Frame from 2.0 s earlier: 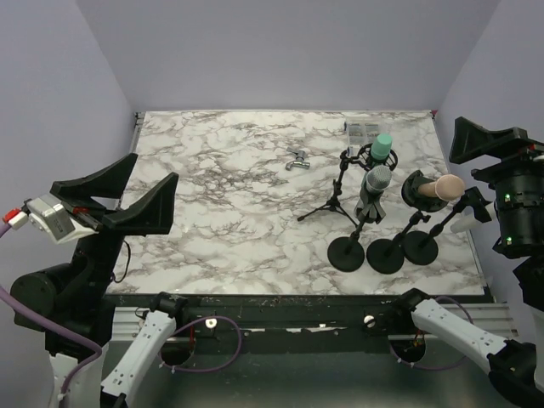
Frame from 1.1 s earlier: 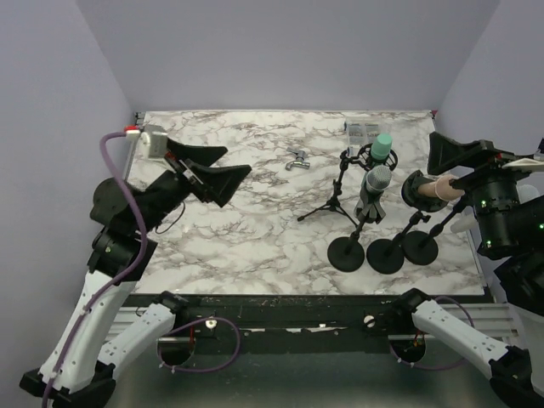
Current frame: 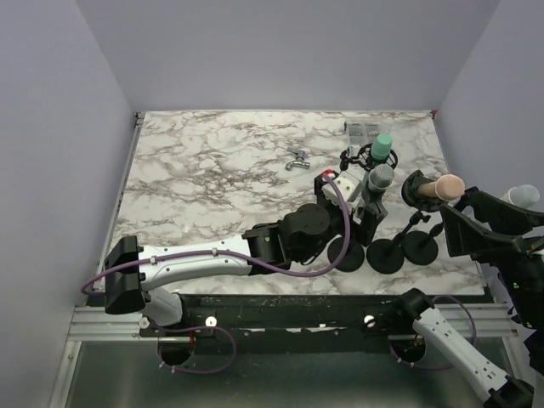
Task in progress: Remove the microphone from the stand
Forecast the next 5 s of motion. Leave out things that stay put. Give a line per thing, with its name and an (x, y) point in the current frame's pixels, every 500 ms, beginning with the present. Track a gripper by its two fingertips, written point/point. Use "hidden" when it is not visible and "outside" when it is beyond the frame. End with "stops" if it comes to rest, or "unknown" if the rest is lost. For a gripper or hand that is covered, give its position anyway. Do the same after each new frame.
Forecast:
silver microphone: (377, 186) (383, 184) (378, 187) (375, 188) (372, 194) (377, 196) (378, 196) (379, 196) (381, 199) (359, 190) (323, 193)
black round-base stand with clip: (355, 235) (359, 235) (357, 235) (356, 236) (354, 239) (355, 241) (355, 241) (355, 241) (356, 242) (337, 237) (306, 237)
robot's left gripper: (349, 192)/(382, 213) (358, 190)/(394, 208) (356, 192)/(393, 207) (360, 195)/(388, 206) (355, 198)/(383, 220) (334, 211)/(358, 242) (335, 228)/(354, 257) (357, 215)/(373, 237) (363, 218)/(371, 231) (348, 225)/(349, 228) (315, 225)/(316, 228)
robot's right gripper: (444, 202)/(476, 189) (422, 214)/(452, 202) (414, 219)/(445, 209) (409, 219)/(439, 212) (402, 219)/(431, 214) (401, 220)/(430, 214) (401, 219)/(430, 213) (401, 218)/(430, 212) (399, 217)/(428, 211) (390, 214)/(420, 206) (345, 228)/(365, 209)

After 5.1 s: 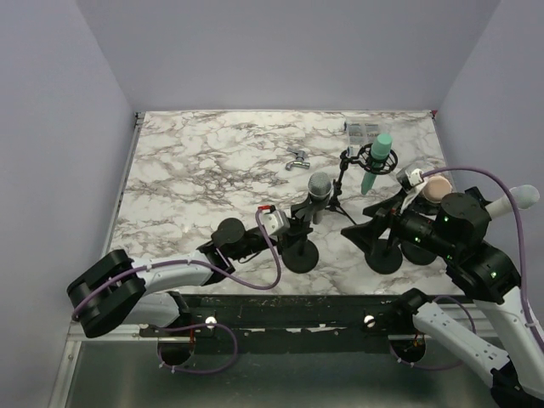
silver microphone: (318, 193) (311, 193) (303, 191) (286, 186) (278, 182) stops
black round-base stand with clip: (302, 237) (295, 236) (290, 234) (279, 230) (272, 228) stops
robot's left gripper: (312, 225)/(313, 227) (306, 225)/(307, 227) (298, 222)/(299, 225) (283, 216)/(284, 218) (276, 213)/(279, 216) (257, 211)/(278, 232) (253, 197)/(275, 219) (260, 198)/(289, 217) (254, 189)/(286, 204) (263, 192)/(281, 201) (262, 192)/(281, 201)
robot's right gripper: (343, 229)/(363, 209) (358, 238)/(371, 208) (336, 197)/(346, 170) (306, 157)/(323, 139) (270, 167)/(297, 147) (268, 175)/(296, 151) (265, 174)/(296, 152) (261, 171)/(293, 152) (261, 172)/(293, 154) (265, 172)/(287, 158) (264, 173)/(282, 161)

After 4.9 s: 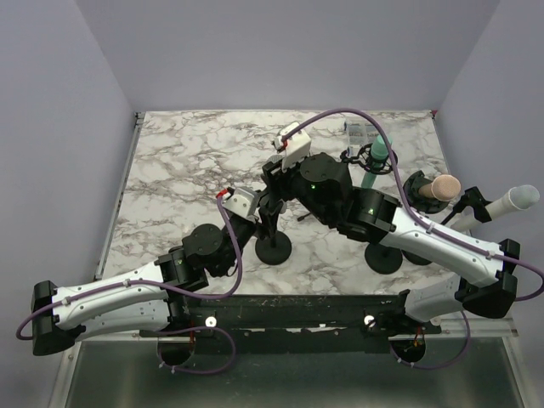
silver microphone: (278, 180) (278, 180) (278, 180) (279, 179) (291, 144) (316, 139) (324, 155) (316, 177) (316, 189) (312, 200) (259, 241)
robot's left gripper: (263, 192)/(281, 201) (261, 194)/(280, 203) (255, 190)/(287, 205) (264, 194)/(274, 198) (263, 194)/(276, 200) (259, 193)/(290, 210) (261, 178)/(291, 204) (299, 179)/(325, 208) (311, 184)/(331, 206) (319, 197)/(326, 209) (272, 238)/(275, 251)
robot's right gripper: (265, 173)/(283, 161) (263, 173)/(281, 161) (264, 173)/(282, 161) (265, 173)/(284, 160) (277, 138)/(299, 126) (311, 125)/(334, 114) (319, 145)/(339, 133) (308, 173)/(325, 161) (309, 183)/(326, 171) (318, 192)/(343, 171) (357, 188)/(382, 167)

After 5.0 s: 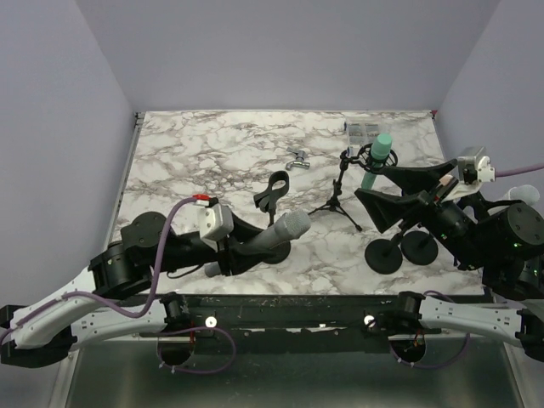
silver microphone: (263, 241) (201, 242) (196, 239) (187, 220) (175, 220) (175, 223) (176, 228) (176, 229) (176, 229) hidden hidden
robot's left gripper: (275, 237)/(278, 250) (208, 231)/(218, 234) (193, 227)/(203, 224) (188, 215)/(198, 215) (177, 219)/(186, 217) (175, 222)/(184, 220) (170, 227)/(188, 223) (161, 221)/(188, 214) (203, 195)/(226, 196) (239, 199)/(251, 205) (257, 198)/(264, 200)
robot's right gripper: (356, 189)/(381, 167) (350, 188)/(377, 167) (337, 189)/(366, 168) (327, 195)/(355, 172) (337, 201)/(362, 174) (335, 203)/(360, 176) (336, 202)/(361, 176) (328, 201)/(354, 175) (302, 203)/(331, 182) (320, 203)/(347, 188) (319, 200)/(345, 190)

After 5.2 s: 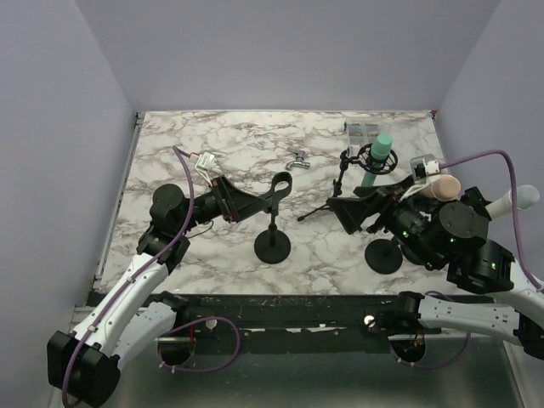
robot's left gripper: (264, 200)/(270, 201) (265, 201)/(269, 202) (267, 199)/(272, 200) (268, 215)/(274, 215) (263, 209)/(271, 209) (247, 201)/(255, 202) (241, 201)/(247, 201) (246, 191)/(246, 191) (235, 186)/(258, 191) (221, 158)/(250, 175) (218, 169)/(247, 188)
robot's right gripper: (329, 197)/(354, 187) (320, 200)/(348, 189) (313, 202)/(341, 191) (306, 204)/(336, 192) (305, 204)/(335, 191) (306, 197)/(338, 183) (306, 194)/(340, 180) (307, 194)/(341, 180) (316, 185)/(352, 173) (347, 143)/(390, 141) (363, 125)/(402, 125)

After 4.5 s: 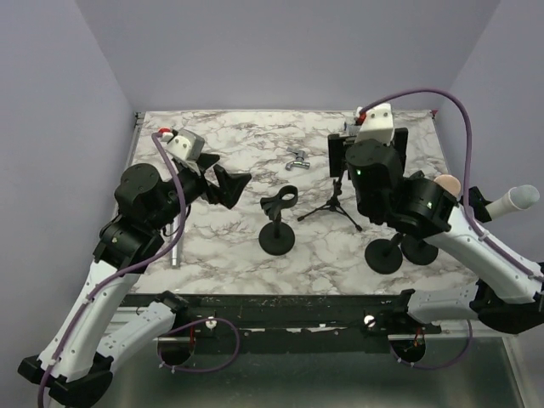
mint green microphone: hidden hidden (376, 161) (382, 153) (389, 143) (397, 134) (409, 118) (377, 122) (328, 155) (316, 171) (315, 175)
robot's left gripper: (220, 156)/(250, 173) (219, 170)/(248, 189) (221, 169)/(249, 188) (222, 169)/(250, 188) (225, 170)/(253, 188) (226, 170)/(254, 188) (226, 170)/(254, 188) (226, 171)/(254, 188) (239, 177)/(260, 210) (281, 157)/(304, 200) (304, 157)/(323, 188)
robot's right gripper: (343, 148)/(385, 144) (362, 125)/(401, 124) (368, 137)/(400, 137) (374, 140)/(396, 140) (377, 134)/(395, 134) (397, 116)/(417, 117) (427, 99)/(448, 102) (407, 102)/(424, 103) (344, 135)/(356, 130) (338, 154)/(346, 143) (340, 159)/(347, 147)

